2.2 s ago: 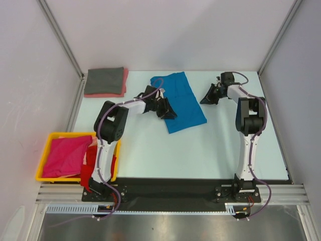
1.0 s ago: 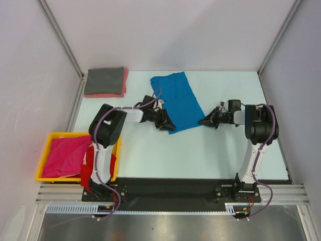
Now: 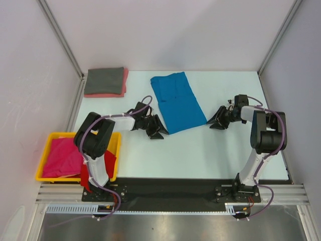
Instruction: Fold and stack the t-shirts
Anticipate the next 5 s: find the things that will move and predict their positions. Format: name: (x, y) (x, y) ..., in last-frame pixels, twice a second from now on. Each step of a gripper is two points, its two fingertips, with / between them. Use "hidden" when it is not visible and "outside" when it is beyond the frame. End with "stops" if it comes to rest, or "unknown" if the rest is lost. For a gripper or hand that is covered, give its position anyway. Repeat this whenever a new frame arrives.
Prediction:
blue t-shirt: (179, 102) (179, 102) (177, 105) (173, 111) (172, 113) (171, 115) (170, 119) (171, 128) (174, 136) (175, 137) (175, 128)
robot's left gripper: (164, 138)/(169, 134) (168, 134)/(172, 131) (168, 134)/(168, 134) (159, 143)/(159, 143) (158, 144)/(158, 144) (158, 145)/(158, 145) (152, 153)/(152, 153) (153, 158)/(153, 158) (151, 165)/(151, 165) (152, 162)/(152, 162) (155, 122)/(155, 122)
robot's right gripper: (207, 123)/(210, 127) (208, 124)/(211, 127) (205, 127)/(209, 130) (200, 141)/(204, 145) (195, 137)/(198, 140) (195, 138)/(195, 139) (194, 148)/(194, 148) (194, 156)/(194, 156) (196, 169)/(196, 169) (198, 167)/(198, 167) (196, 128)/(196, 128)

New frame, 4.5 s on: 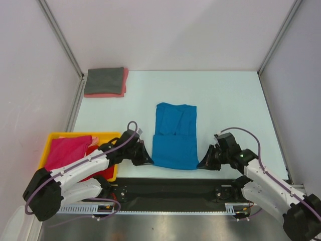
blue t-shirt: (175, 137) (175, 128) (175, 120) (176, 117) stops
robot's left gripper: (152, 162)/(152, 162) (155, 122)/(155, 122) (162, 107)/(162, 107) (163, 99)/(163, 99) (155, 95)/(160, 92) (165, 102)/(166, 101) (167, 104)/(167, 104) (162, 100)/(165, 98) (163, 109)/(165, 108) (149, 108)/(161, 107) (130, 102)/(143, 98)
robot's right gripper: (198, 167)/(198, 167) (196, 128)/(196, 128) (194, 112)/(194, 112) (194, 106)/(194, 106) (198, 100)/(200, 101) (183, 104)/(185, 105) (187, 103)/(187, 103) (200, 101)/(200, 102) (197, 102)/(199, 104) (192, 116)/(195, 117) (168, 130)/(180, 118)

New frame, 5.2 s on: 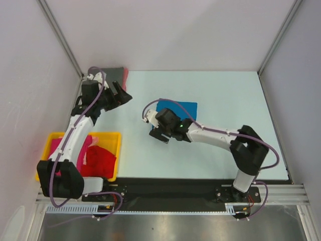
blue t-shirt: (176, 117) (176, 117) (176, 116) (177, 115) (177, 115) (178, 115) (179, 114) (173, 112) (151, 98) (133, 84) (120, 72)
robot's left gripper: (119, 103)/(131, 97) (117, 107)/(127, 100) (116, 111)/(124, 101) (136, 116)/(143, 105) (155, 113)/(160, 102) (162, 113)/(167, 101) (165, 108)/(167, 103) (163, 104)/(163, 104) (144, 83)/(144, 83) (125, 61)/(125, 61) (117, 57)/(117, 57)
robot's right gripper: (163, 135)/(170, 121) (160, 138)/(163, 128) (160, 128)/(160, 127) (161, 124)/(161, 124) (165, 116)/(165, 116) (167, 115)/(167, 115) (167, 115)/(167, 115) (170, 123)/(179, 112) (189, 134)/(205, 125) (188, 135)/(203, 127) (186, 137)/(200, 129)

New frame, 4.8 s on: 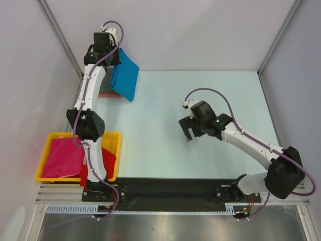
blue t-shirt: (124, 76) (117, 69) (121, 67) (118, 69) (116, 71) (115, 72) (112, 73) (108, 75) (106, 77) (105, 80) (104, 81)
robot's left gripper: (119, 60)/(119, 60) (114, 54)/(114, 54) (116, 54)/(116, 54) (112, 56)/(112, 56) (112, 57)/(112, 57) (110, 59)/(110, 59) (106, 58)/(106, 58) (99, 62)/(99, 62) (97, 65)/(97, 65) (83, 71)/(93, 66) (114, 86)/(123, 80)
robot's right gripper: (187, 135)/(202, 128) (184, 136)/(198, 128) (182, 135)/(196, 127) (179, 133)/(193, 125) (178, 131)/(192, 124) (175, 129)/(189, 122) (172, 128)/(186, 121) (170, 128)/(184, 121) (170, 129)/(183, 123) (170, 130)/(184, 124) (190, 131)/(204, 132)

